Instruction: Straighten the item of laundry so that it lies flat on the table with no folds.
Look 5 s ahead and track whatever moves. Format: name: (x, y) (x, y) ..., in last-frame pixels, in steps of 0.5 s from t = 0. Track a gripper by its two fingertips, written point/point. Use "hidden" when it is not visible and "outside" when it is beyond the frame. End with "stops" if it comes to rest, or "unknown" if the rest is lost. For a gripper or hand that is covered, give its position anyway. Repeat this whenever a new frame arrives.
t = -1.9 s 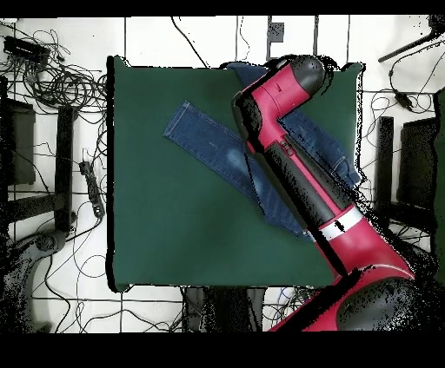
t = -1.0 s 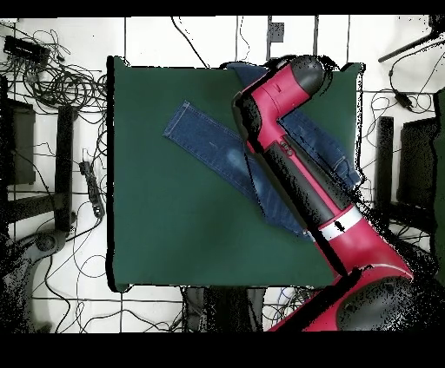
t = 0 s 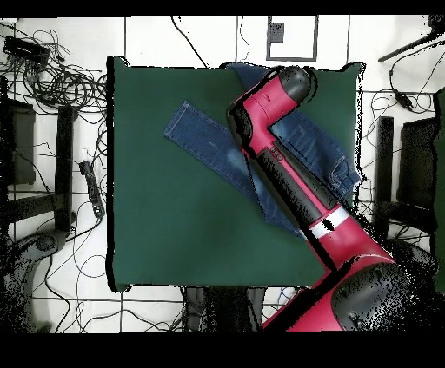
gripper: (266, 109)/(266, 109) (266, 109)/(266, 109) (265, 109)/(265, 109) (260, 111)/(260, 111) (260, 110)/(260, 110) (275, 107)/(264, 112) stops

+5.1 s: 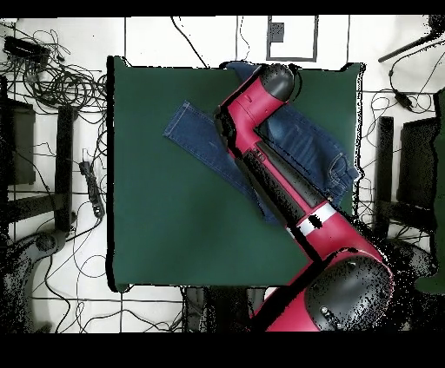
gripper: (277, 108)/(264, 112) (273, 108)/(261, 112) (272, 106)/(260, 110) (272, 106)/(259, 110) (267, 109)/(259, 111) (263, 110)/(263, 110) (264, 109)/(264, 109) (259, 110)/(259, 110) (265, 108)/(262, 109) (276, 107)/(263, 111) (274, 107)/(261, 111)

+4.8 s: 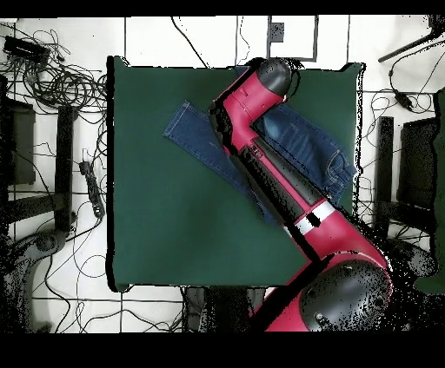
gripper: (275, 107)/(262, 111) (271, 110)/(258, 114) (270, 110)/(257, 114) (271, 108)/(259, 112) (269, 107)/(257, 111) (268, 106)/(255, 110) (270, 107)/(258, 111) (263, 110)/(263, 110) (263, 110)/(263, 110) (256, 111)/(256, 111) (257, 110)/(256, 110)

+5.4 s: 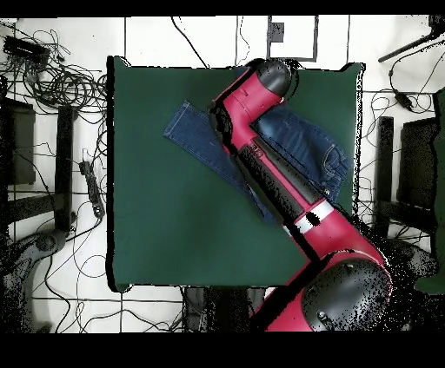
gripper: (272, 109)/(259, 113) (275, 109)/(262, 113) (275, 109)/(262, 113) (278, 105)/(265, 109) (289, 89)/(275, 93) (285, 76)/(271, 80) (271, 75)/(256, 79) (267, 85)/(254, 90) (260, 88)/(249, 96) (256, 87)/(245, 94) (252, 88)/(241, 93)

